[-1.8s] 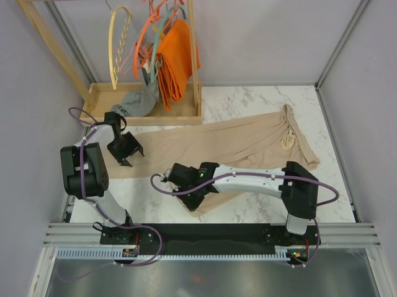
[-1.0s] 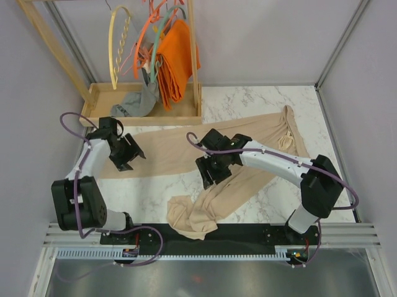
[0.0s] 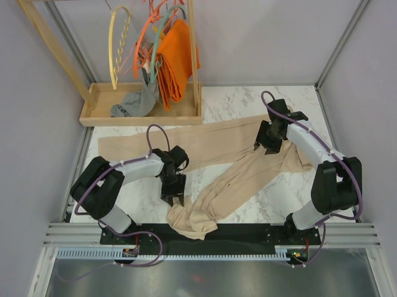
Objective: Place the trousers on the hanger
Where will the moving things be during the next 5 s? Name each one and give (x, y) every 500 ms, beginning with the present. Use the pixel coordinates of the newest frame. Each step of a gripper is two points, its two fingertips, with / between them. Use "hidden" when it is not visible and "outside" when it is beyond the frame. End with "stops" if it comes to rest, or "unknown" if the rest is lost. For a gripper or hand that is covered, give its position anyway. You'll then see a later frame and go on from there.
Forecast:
robot's left gripper: (174, 205)/(183, 204) (166, 196)/(166, 196) (133, 185)/(133, 185) (133, 199)/(133, 199) (127, 199)/(139, 187) (127, 193)/(140, 181) (130, 189)/(144, 177) (145, 186)/(155, 179) (152, 187)/(157, 185) (152, 186)/(152, 186) (148, 162)/(148, 162)
robot's right gripper: (255, 149)/(265, 153) (254, 151)/(263, 154) (252, 151)/(261, 153) (206, 172)/(218, 168) (200, 181)/(209, 176) (210, 176)/(210, 176) (238, 147)/(243, 146) (230, 146)/(240, 143) stops

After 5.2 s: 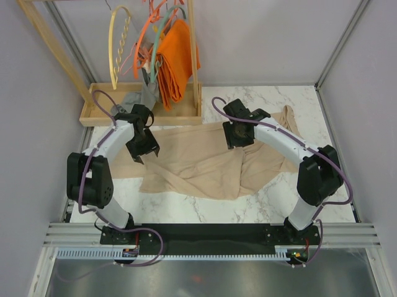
robot's left gripper: (144, 162)/(156, 156) (141, 185)/(151, 179) (147, 184)/(151, 181) (150, 183)/(150, 183) (143, 176)/(143, 176) (130, 174)/(130, 174) (120, 172)/(120, 172) (108, 177)/(108, 177) (95, 173)/(95, 173) (87, 169)/(87, 169) (84, 170)/(84, 170)
robot's right gripper: (231, 148)/(242, 146) (233, 150)/(244, 148) (236, 149)/(246, 147) (237, 149)/(248, 147) (250, 137)/(261, 137) (299, 157)/(310, 162) (300, 162)/(310, 166) (310, 162)/(311, 163) (309, 156)/(317, 158) (317, 157)/(318, 158) (313, 134)/(325, 136)

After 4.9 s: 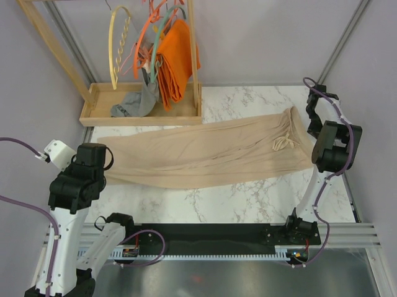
robot's left gripper: (84, 170)/(84, 170) (86, 172)/(86, 172) (87, 172)/(87, 172) (90, 172)/(90, 172) (92, 172)/(92, 172) (94, 170)/(94, 170) (95, 170)/(95, 170) (84, 171)/(84, 171) (93, 163)/(93, 163) (106, 175)/(106, 175) (96, 168)/(96, 168)
robot's right gripper: (319, 139)/(331, 141) (281, 122)/(285, 123) (303, 127)/(310, 130) (311, 140)/(328, 144) (309, 148)/(327, 154) (311, 163)/(326, 170) (319, 164)/(319, 164) (342, 155)/(342, 155) (337, 152)/(337, 152) (334, 163)/(334, 163) (335, 160)/(335, 160)

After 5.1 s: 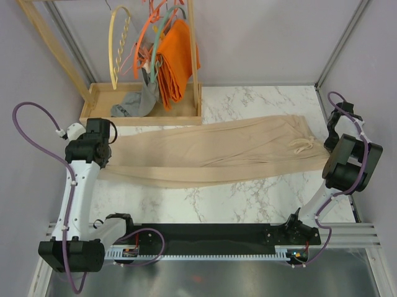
beige drawstring trousers: (209, 153) (208, 151) (206, 151) (204, 154) (203, 157) (203, 157) (203, 157) (203, 157) (203, 156) (202, 152) (204, 147)
robot's left gripper: (94, 166)/(94, 166) (85, 172)/(85, 172) (85, 177)/(85, 177) (92, 181)/(92, 181) (87, 191)/(95, 184) (97, 196)/(102, 189) (99, 202)/(101, 198) (100, 201)/(101, 200) (97, 196)/(97, 196) (83, 185)/(83, 185) (72, 172)/(72, 172)
robot's right gripper: (336, 158)/(336, 158) (341, 151)/(341, 151) (339, 148)/(339, 148) (323, 154)/(323, 154) (323, 152)/(323, 152) (323, 152)/(323, 152) (323, 151)/(323, 151) (322, 151)/(322, 151) (323, 155)/(323, 155) (339, 145)/(339, 145) (341, 135)/(341, 135)

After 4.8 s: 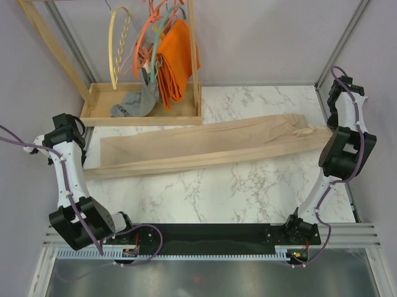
robot's left gripper: (75, 172)/(75, 172) (77, 182)/(77, 182) (87, 184)/(87, 184) (88, 172)/(90, 169) (98, 183)/(105, 174) (101, 182)/(107, 174) (99, 185)/(102, 182) (100, 189)/(103, 184) (101, 187)/(101, 187) (94, 177)/(94, 177) (70, 165)/(70, 165)
robot's right gripper: (341, 138)/(341, 138) (342, 131)/(342, 131) (334, 137)/(334, 137) (332, 138)/(332, 138) (331, 137)/(331, 137) (330, 135)/(330, 135) (330, 135)/(330, 135) (328, 135)/(328, 135) (328, 136)/(328, 136) (328, 140)/(328, 140) (338, 139)/(338, 139)

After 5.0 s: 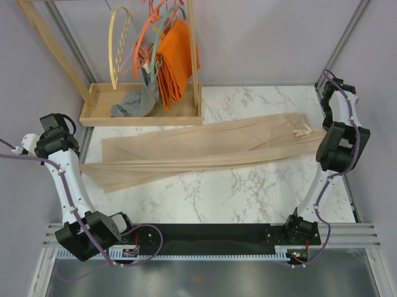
beige drawstring trousers: (200, 148) (206, 150) (213, 151) (213, 151) (213, 151) (211, 151) (206, 150) stops
robot's left gripper: (70, 165)/(70, 165) (67, 169)/(67, 169) (92, 174)/(92, 174) (129, 159)/(130, 157) (137, 155)/(138, 153) (119, 158)/(120, 157) (100, 141)/(102, 140) (126, 151)/(129, 148) (124, 169)/(127, 166) (122, 179)/(125, 177) (128, 172)/(134, 168)
robot's right gripper: (338, 139)/(338, 139) (346, 127)/(346, 127) (334, 142)/(334, 142) (318, 148)/(333, 154) (293, 120)/(306, 124) (243, 134)/(255, 137) (262, 140)/(276, 142) (297, 153)/(308, 156) (305, 141)/(318, 145) (252, 127)/(267, 129) (226, 152)/(239, 152)

